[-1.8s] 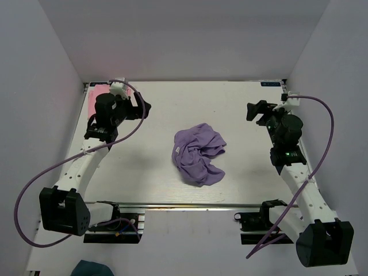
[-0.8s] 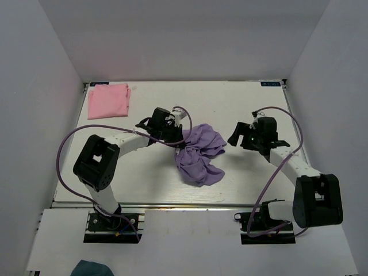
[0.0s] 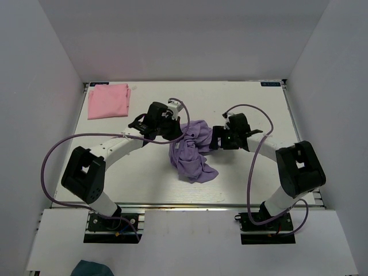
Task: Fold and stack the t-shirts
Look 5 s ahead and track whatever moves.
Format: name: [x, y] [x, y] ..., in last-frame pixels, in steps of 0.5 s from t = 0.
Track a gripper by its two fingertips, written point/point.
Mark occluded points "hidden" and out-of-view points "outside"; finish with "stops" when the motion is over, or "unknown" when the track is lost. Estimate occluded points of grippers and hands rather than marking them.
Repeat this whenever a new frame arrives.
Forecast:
purple t-shirt: [193, 151] [195, 137] [197, 124] [203, 116] [212, 115] [213, 117] [210, 123] [208, 128] stops
robot's left gripper: [183, 137]/[183, 137] [181, 138]/[181, 138] [177, 109]/[177, 109] [158, 87]/[158, 87] [150, 79]/[150, 79] [169, 90]/[169, 90] [159, 102]/[175, 104] [151, 107]/[169, 107] [159, 158]/[175, 161] [169, 164]/[172, 165] [173, 162]/[173, 162]
robot's right gripper: [210, 147]/[223, 147] [215, 140]/[215, 140] [239, 109]/[239, 109] [279, 71]/[279, 71] [309, 53]/[309, 53] [271, 65]/[271, 65] [240, 85]/[256, 86] [240, 89]/[258, 93] [239, 127]/[256, 131] [241, 132]/[258, 138] [246, 144]/[263, 151]

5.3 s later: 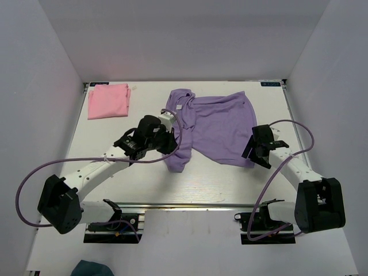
purple t-shirt: [208, 128] [208, 128] [208, 128] [209, 125] [210, 117] [210, 106] [210, 93] [200, 86] [202, 103] [203, 127] [200, 133]
robot's left gripper: [179, 147]/[179, 147] [168, 151]/[180, 155] [165, 168]/[174, 170] [171, 154]/[171, 154] [163, 115]/[163, 115] [133, 49]/[133, 49] [99, 38]/[99, 38] [57, 24]/[57, 24] [61, 21]/[61, 21] [127, 37]/[127, 37] [157, 66]/[157, 66]
robot's right gripper: [247, 157]/[262, 164] [246, 162]/[253, 165] [249, 161]/[249, 161] [249, 154]/[249, 154] [260, 126]/[260, 126] [296, 66]/[296, 66] [340, 29]/[340, 29] [363, 26]/[363, 26] outside [292, 56]/[292, 56] [257, 83]/[257, 83]

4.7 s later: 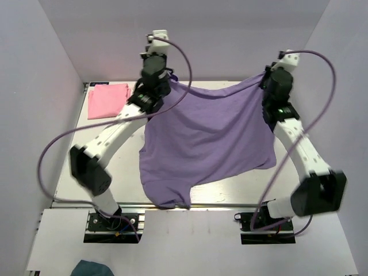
purple t-shirt: [202, 135] [199, 132] [199, 132] [199, 132] [199, 132] [199, 132] [197, 132] [197, 135] [201, 140] [205, 144] [205, 144]
robot's left gripper: [148, 53]/[148, 53] [154, 76]/[154, 76] [146, 79]/[160, 75] [144, 78]/[161, 75] [153, 114]/[169, 114] [152, 132]/[168, 132] [152, 139]/[169, 138] [155, 148]/[172, 148] [181, 170]/[195, 177] [171, 161]/[188, 167] [130, 151]/[148, 146]
robot's right gripper: [270, 72]/[270, 72] [255, 79]/[255, 79] [242, 79]/[257, 83] [243, 85]/[260, 87] [229, 129]/[244, 132] [229, 132]/[244, 136] [227, 116]/[241, 120] [226, 112]/[240, 115] [223, 104]/[237, 107] [226, 97]/[241, 97] [216, 130]/[232, 126]

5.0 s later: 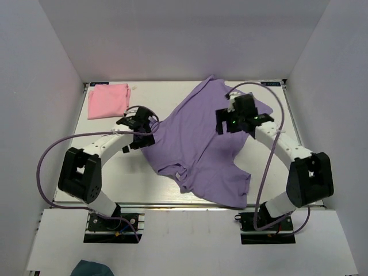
purple t-shirt: [205, 144] [205, 144] [205, 144] [205, 143] [206, 140] [202, 124] [191, 100] [173, 83] [174, 80] [180, 68] [182, 58]
robot's left gripper: [130, 151]/[148, 146] [137, 157]/[153, 152] [140, 157]/[153, 153] [153, 154]/[153, 154] [151, 155]/[151, 155] [147, 96]/[147, 96] [126, 46]/[126, 46] [80, 2]/[80, 2] [98, 2]/[98, 2] [87, 3]/[87, 3] outside
robot's right gripper: [216, 130]/[232, 126] [199, 178]/[210, 166] [199, 198]/[208, 184] [197, 197]/[206, 184] [201, 186]/[201, 186] [214, 129]/[214, 129] [237, 76]/[237, 76] [259, 31]/[259, 31] outside outside outside

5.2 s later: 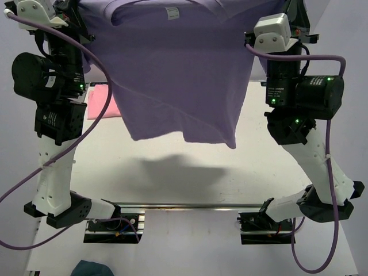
purple t-shirt: [182, 63] [179, 86] [192, 118] [184, 120] [176, 138] [191, 128] [193, 123] stops
robot's left gripper: outside [71, 17]/[71, 17] [89, 47]/[89, 47] [74, 55]/[74, 55] [141, 55]/[141, 55] [158, 83]/[158, 83] [160, 69]/[160, 69] [155, 81]/[168, 77] [148, 64]/[164, 60] [130, 147]/[147, 141] [129, 152]/[145, 144]
robot's right gripper: outside [305, 33]/[305, 33] [305, 68]/[305, 68] [306, 66]/[306, 66] [240, 56]/[240, 56] [236, 80]/[236, 80] [238, 68]/[238, 68] [230, 75]/[244, 71] [230, 73]/[247, 69] [178, 143]/[188, 131] [187, 168]/[194, 157]

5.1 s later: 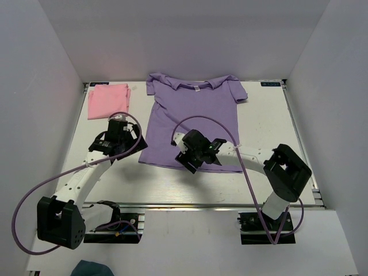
purple t-shirt: [193, 125] [193, 125] [193, 125] [193, 128] [193, 128] [193, 128] [192, 128] [187, 134] [185, 144] stops
robot's left gripper: [130, 153]/[146, 145] [132, 152]/[148, 144] [132, 152]/[149, 144] [133, 157]/[148, 150] [137, 163]/[145, 160] [141, 162]/[141, 162] [138, 156]/[138, 156] [131, 168]/[131, 168] [124, 170]/[141, 160] [143, 144]/[159, 136] [150, 142]/[165, 135]
robot's right gripper: [188, 168]/[195, 156] [189, 167]/[195, 158] [188, 165]/[188, 165] [185, 175]/[188, 171] [190, 164]/[205, 156] [226, 170]/[241, 171] [235, 174]/[235, 174] [238, 179]/[238, 179] [229, 165]/[242, 167] [206, 117]/[220, 116] [203, 109]/[215, 110]

